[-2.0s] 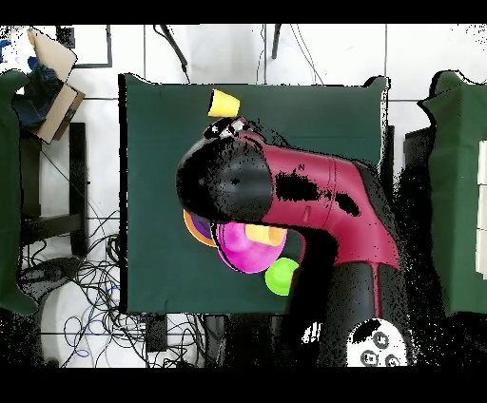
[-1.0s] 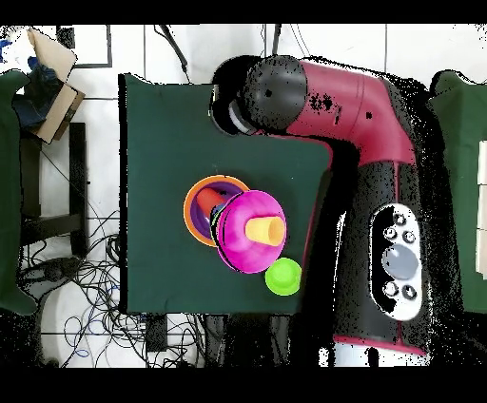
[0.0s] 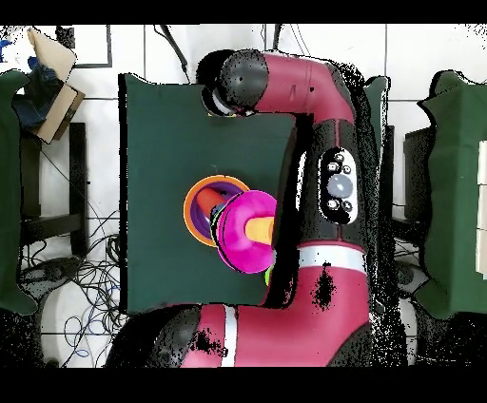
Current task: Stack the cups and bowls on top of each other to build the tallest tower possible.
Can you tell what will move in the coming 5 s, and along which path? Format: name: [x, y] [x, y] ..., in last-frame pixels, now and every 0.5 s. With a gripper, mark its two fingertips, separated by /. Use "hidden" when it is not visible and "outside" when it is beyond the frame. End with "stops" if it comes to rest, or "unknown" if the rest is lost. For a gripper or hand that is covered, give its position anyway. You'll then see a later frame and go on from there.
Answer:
yellow cup: [224, 104] [224, 104] [224, 104] [224, 104] [224, 108] [226, 114] [225, 116] [224, 118] stops
gripper: [238, 86]/[248, 100] [227, 85]/[237, 99] [211, 77]/[221, 89] [204, 67]/[214, 79] [209, 78]/[219, 89] [216, 87]/[227, 97] [220, 92]/[230, 102] [218, 94]/[228, 104] [213, 97]/[223, 107] [209, 98]/[219, 109] [208, 103]/[219, 113]

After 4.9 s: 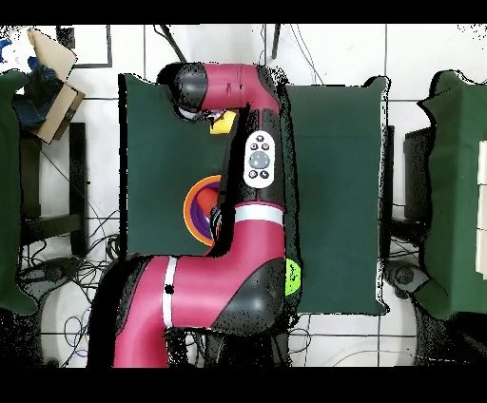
gripper: [208, 101]/[219, 112] [207, 105]/[218, 115] [208, 109]/[219, 118] [208, 127]/[219, 133] [217, 132]/[227, 138] [230, 135]/[240, 141] [236, 133]/[236, 133] [225, 131]/[225, 131] [217, 126]/[217, 126] [208, 122]/[208, 122] [191, 136]/[191, 136]

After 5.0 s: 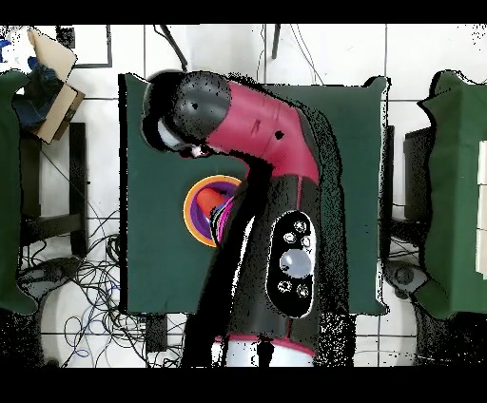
yellow cup: hidden [207, 145] [219, 163] [226, 178] [232, 194] [238, 199] [242, 191] [239, 190] [223, 190] [211, 196] [211, 207]
gripper: [191, 136]/[191, 136] [198, 160]/[198, 160] [214, 184]/[214, 184] [225, 200]/[225, 200] [231, 217]/[231, 217] [238, 220]/[238, 220] [240, 208]/[240, 208] [237, 208]/[237, 208] [225, 207]/[225, 207] [213, 212]/[213, 212] [216, 224]/[216, 224]

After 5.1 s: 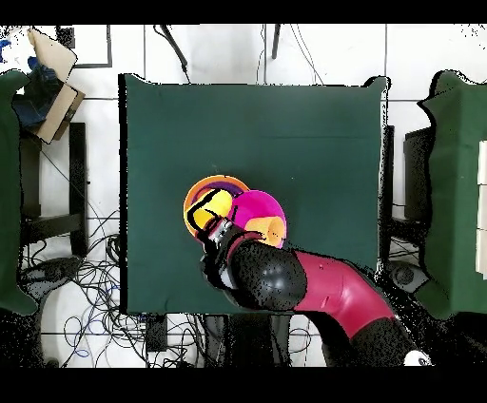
yellow cup: [212, 209] [228, 216] [245, 221] [246, 225] [240, 231] [230, 241] [223, 261] [219, 272] [219, 266] [233, 253] hidden
pink bowl: [251, 231] [251, 231] [251, 231] [252, 231] [251, 231] [249, 234] [245, 239] [243, 242] [243, 242] [244, 241] [247, 240]
light orange cup: [266, 230] [266, 230] [266, 230] [266, 230] [266, 230] [264, 235] [260, 243] [257, 248] [257, 247] [259, 242] [261, 238]
gripper: [221, 227]/[221, 227] [236, 232]/[236, 232] [251, 237]/[251, 237] [252, 241]/[252, 241] [242, 247]/[242, 247] [235, 254]/[235, 254] [229, 279]/[229, 279] [225, 285]/[225, 285] [228, 275]/[228, 275] [225, 259]/[238, 266] [217, 253]/[230, 260]

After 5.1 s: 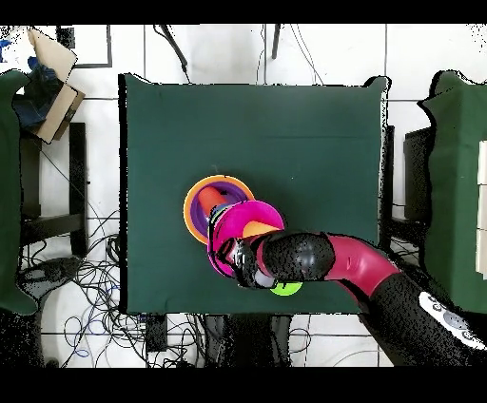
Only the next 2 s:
gripper: [217, 253]/[230, 260] [214, 250]/[228, 257] [227, 226]/[242, 232] [257, 192]/[273, 199] [283, 177]/[298, 187]

